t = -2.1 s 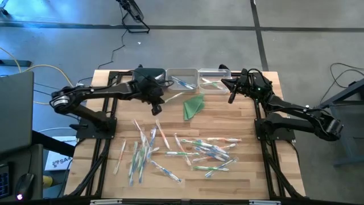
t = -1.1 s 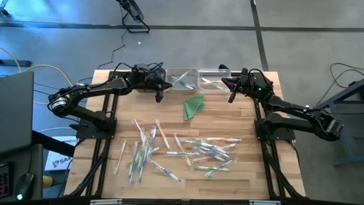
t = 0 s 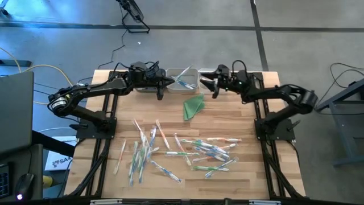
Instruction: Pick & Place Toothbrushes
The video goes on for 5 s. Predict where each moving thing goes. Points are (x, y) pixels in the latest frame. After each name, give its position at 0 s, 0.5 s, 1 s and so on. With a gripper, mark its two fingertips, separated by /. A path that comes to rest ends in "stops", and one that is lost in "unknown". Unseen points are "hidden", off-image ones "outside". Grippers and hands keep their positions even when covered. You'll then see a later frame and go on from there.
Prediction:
green wrapped toothbrush: (179, 76) (180, 76) (180, 77) (180, 77) (180, 77) (180, 78) (179, 80) (184, 79) (201, 75) (210, 77) (214, 80)
robot's left gripper: (175, 82)/(175, 82) (175, 82)/(175, 82) (175, 83)/(175, 83) (175, 83)/(175, 83) (175, 83)/(175, 83) (174, 78)/(175, 81) (174, 77)/(175, 82) (170, 79)/(171, 83) (166, 80)/(167, 83) stops
robot's right gripper: (200, 80)/(201, 74) (186, 80)/(187, 74) (181, 80)/(181, 74) (181, 79)/(181, 77) (181, 77)/(181, 77) (181, 77)/(181, 76) (181, 77)/(181, 77) (185, 75)/(185, 75) (201, 69)/(201, 69) (213, 73)/(213, 73) (212, 77)/(213, 77)

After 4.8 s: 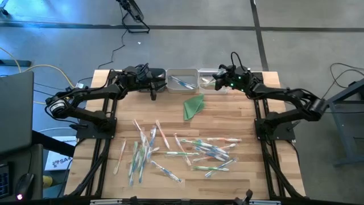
robot's left gripper: (166, 80)/(167, 84) (166, 80)/(167, 84) (166, 80)/(167, 84) (166, 80)/(167, 84) (166, 80)/(167, 84) (166, 80)/(167, 83) (166, 78)/(167, 81) (160, 77)/(161, 81) (158, 92)/(159, 95) (158, 103)/(159, 103) (153, 114)/(153, 115)
robot's right gripper: (213, 75)/(213, 75) (212, 78)/(214, 77) (215, 77)/(220, 75) (218, 73)/(223, 71) (212, 72)/(216, 69) (210, 72)/(213, 69) (210, 71)/(211, 71) (209, 73)/(209, 72) (204, 80)/(204, 79) (202, 81)/(202, 80) (201, 85)/(201, 84)

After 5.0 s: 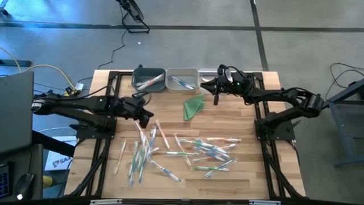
blue wrapped toothbrush: (151, 142) (151, 142) (151, 142) (151, 142) (151, 142) (151, 142) (151, 142) (152, 143) (153, 133) (154, 121) (157, 105)
robot's left gripper: (153, 114)/(153, 115) (156, 120)/(156, 120) (157, 125)/(157, 125) (153, 129)/(153, 129) (153, 133)/(153, 133) (149, 133)/(154, 135) (151, 135)/(156, 137) (153, 137)/(158, 139) (154, 138)/(155, 138) (157, 129)/(158, 129) (163, 99)/(164, 100)
robot's right gripper: (201, 85)/(201, 84) (202, 80)/(202, 79) (203, 80)/(203, 79) (203, 82)/(203, 81) (203, 81)/(204, 80) (203, 81)/(204, 80) (203, 81)/(204, 80) (203, 82)/(204, 81) (203, 82)/(204, 81) (206, 77)/(206, 76) (210, 70)/(211, 69)

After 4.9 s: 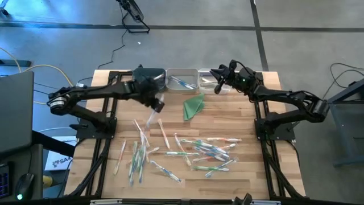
blue wrapped toothbrush: (155, 111) (166, 79) (171, 75) (180, 71) (179, 75) (180, 79) (182, 82) stops
robot's left gripper: (160, 105)/(161, 106) (171, 75)/(171, 76) (176, 69)/(177, 70) (184, 67)/(185, 68) (184, 73)/(184, 73) (183, 74)/(185, 76) (182, 72)/(185, 77) (185, 84)/(185, 84) (190, 90)/(190, 90) (175, 99)/(175, 100) (158, 110)/(158, 110)
robot's right gripper: (210, 71)/(210, 70) (210, 70)/(211, 69) (208, 73)/(209, 72) (214, 73)/(215, 73) (217, 72)/(217, 71) (216, 73)/(217, 72) (216, 73)/(217, 72) (216, 75)/(216, 74) (215, 79)/(216, 77) stops

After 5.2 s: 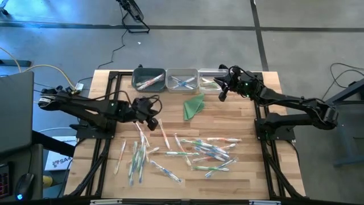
orange wrapped toothbrush: (120, 157) (120, 157) (120, 157) (120, 157) (120, 157) (120, 157) (121, 158) (122, 159) (121, 154) (130, 131) (139, 108)
robot's left gripper: (157, 112)/(158, 112) (153, 115)/(154, 115) (149, 125)/(149, 125) (131, 142)/(131, 142) (121, 155)/(121, 155) (117, 153)/(121, 155) (119, 154)/(123, 156) (121, 155)/(121, 156) (122, 148)/(123, 148) (134, 122)/(134, 122) (145, 104)/(145, 104)

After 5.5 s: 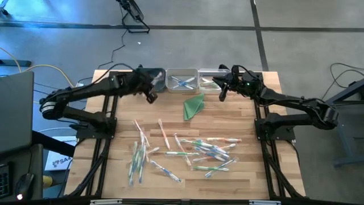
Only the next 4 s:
robot's left gripper: (153, 85)/(153, 85) (154, 72)/(154, 73) (149, 76)/(149, 76) (148, 75)/(151, 77) (150, 75)/(153, 78) (156, 73)/(159, 75) stops
robot's right gripper: (212, 79)/(213, 78) (212, 79)/(213, 78) (212, 79)/(213, 78) (212, 79)/(213, 78) (212, 79)/(213, 78) (214, 76)/(214, 75) (219, 71)/(220, 70) stops

